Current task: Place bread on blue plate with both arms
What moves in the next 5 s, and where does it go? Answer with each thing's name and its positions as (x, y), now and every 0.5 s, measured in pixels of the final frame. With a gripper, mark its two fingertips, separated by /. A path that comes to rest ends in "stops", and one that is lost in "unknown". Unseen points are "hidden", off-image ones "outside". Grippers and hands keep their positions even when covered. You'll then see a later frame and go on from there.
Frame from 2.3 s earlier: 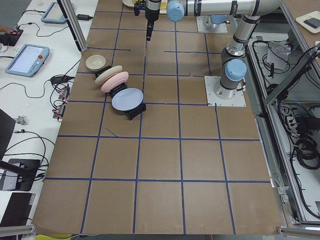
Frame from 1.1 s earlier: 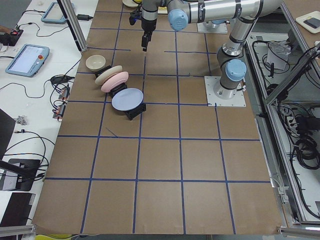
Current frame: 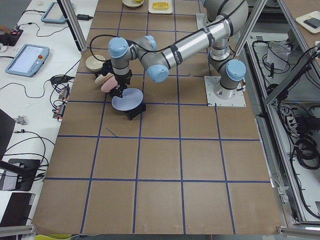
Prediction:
blue plate: (127, 100) (127, 100) (127, 100) (127, 100) (127, 100) (129, 96) (130, 91) (132, 83) (136, 68) (140, 52) (143, 43)
left gripper: (112, 98)/(121, 97) (106, 106)/(113, 105) (103, 112)/(109, 111) (106, 114)/(111, 113) (108, 114)/(113, 113) (112, 109)/(116, 108) (115, 103)/(118, 102) (119, 95)/(121, 94) (127, 79)/(128, 77) (135, 62)/(134, 60) (140, 51)/(139, 48)

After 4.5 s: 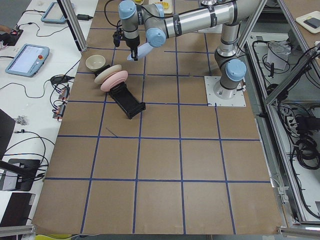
blue plate: (141, 52) (143, 42) (146, 33) (148, 33) (150, 37) (152, 41) stops
yellow bread: (161, 5) hidden hidden hidden hidden hidden hidden hidden (158, 25) (158, 28) (157, 34)
left gripper: (135, 61)/(134, 58) (141, 50)/(140, 48) (146, 39)/(145, 37) (144, 40)/(143, 37) (139, 44)/(138, 41) (134, 48)/(133, 45) (135, 47)/(134, 43) (139, 46)/(138, 43) (144, 47)/(143, 43) (146, 47)/(145, 44) (146, 48)/(145, 44)
right gripper: outside outside outside outside outside outside outside outside (154, 25)/(154, 22) (153, 29)/(153, 25) (153, 35)/(153, 32)

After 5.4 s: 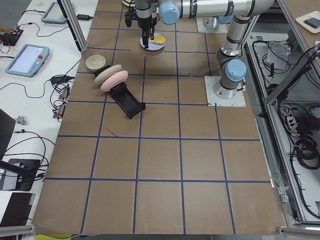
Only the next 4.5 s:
left gripper: (146, 49)/(145, 45) (140, 47)/(139, 44) (137, 46)/(136, 43) (138, 48)/(137, 44) (140, 48)/(139, 44) (141, 47)/(140, 44) (141, 47)/(140, 43) stops
right gripper: (152, 40)/(152, 37) (148, 38)/(149, 34) (146, 37)/(146, 33) outside outside outside outside outside outside outside

